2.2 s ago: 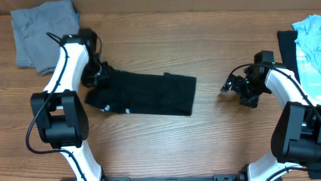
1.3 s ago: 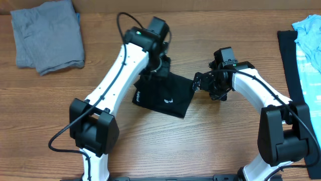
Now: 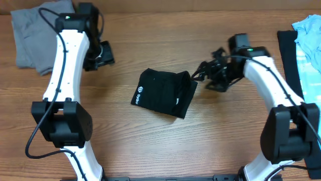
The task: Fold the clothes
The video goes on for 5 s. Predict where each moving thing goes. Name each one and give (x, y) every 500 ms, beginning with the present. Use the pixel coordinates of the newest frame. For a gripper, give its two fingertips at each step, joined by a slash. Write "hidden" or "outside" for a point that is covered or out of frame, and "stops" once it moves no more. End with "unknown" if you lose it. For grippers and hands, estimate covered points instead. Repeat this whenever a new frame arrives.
black garment with white logo: (164, 93) (164, 93) (166, 93) (172, 95) (172, 95) (172, 95) (173, 95) (174, 96) (176, 97) (181, 98) (186, 99)
robot's left gripper: (99, 69)/(112, 64) (96, 73)/(109, 69) (97, 73)/(109, 69) (97, 73)/(109, 68) (116, 69)/(125, 67) (158, 82)/(158, 82) (158, 109)/(160, 109) (153, 109)/(153, 109) (124, 70)/(148, 69) (142, 82)/(157, 82) (158, 92)/(171, 92)
robot's right gripper: (192, 79)/(206, 87) (178, 89)/(192, 93) (194, 100)/(194, 100) (199, 106)/(209, 109) (213, 76)/(222, 80) (191, 72)/(193, 73) (189, 86)/(189, 86) (203, 85)/(205, 85) (215, 60)/(240, 69) (215, 59)/(240, 68) (215, 57)/(239, 65)

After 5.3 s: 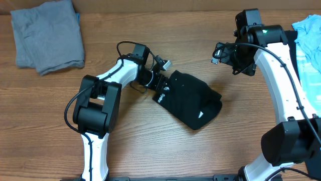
black garment with white logo: (189, 100) (166, 75) (139, 55) (107, 41) (75, 27) (71, 26) (66, 26) (61, 27) (55, 29) stops
robot's left gripper: (170, 88)/(173, 89) (165, 79)/(166, 79) (113, 50)/(113, 50) (81, 29)/(82, 29) (61, 19)/(61, 19) (47, 25)/(48, 25) (42, 27)/(43, 27) (38, 27)/(39, 27) (24, 43)/(35, 41) (5, 38)/(25, 32) (38, 17)/(38, 17)
robot's right gripper: (214, 62)/(238, 70) (213, 67)/(238, 75) (214, 74)/(239, 81) (215, 75)/(239, 83) stops

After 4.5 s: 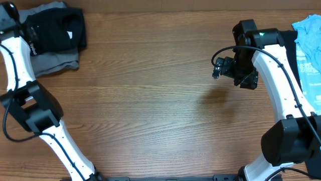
black garment with white logo: (57, 31) (57, 31) (62, 32) stops
robot's left gripper: (5, 38)/(25, 32) (38, 17)/(38, 17) (74, 32)/(79, 31) (51, 13)/(62, 9) (40, 24)/(48, 21) (36, 40)/(53, 34) (18, 25)/(44, 16) (15, 24)/(46, 15) (23, 56)/(61, 52) (50, 116)/(89, 114) (64, 126)/(93, 118)
robot's right gripper: (215, 79)/(240, 87) (215, 77)/(240, 85) (215, 77)/(240, 85) (215, 76)/(240, 84) (215, 78)/(240, 86) (215, 76)/(240, 85) (218, 67)/(242, 78) (238, 78)/(266, 91) (239, 101)/(264, 111) (241, 101)/(265, 109) (246, 94)/(271, 104)

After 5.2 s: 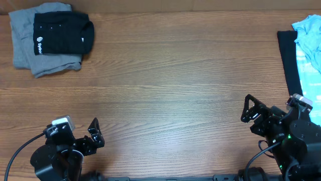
robot's left gripper: (67, 127)/(94, 119) (72, 135)/(99, 126) (74, 137)/(100, 128) (74, 137)/(100, 128) (74, 137)/(100, 128) (74, 137)/(100, 128) (74, 137)/(100, 128) (79, 131)/(105, 125) (95, 105)/(120, 109) (86, 105)/(112, 105) (83, 108)/(109, 105)
robot's right gripper: (246, 98)/(271, 108) (245, 103)/(270, 114) (246, 104)/(271, 114) (233, 97)/(255, 99) (237, 99)/(261, 100) (235, 101)/(258, 103) stops

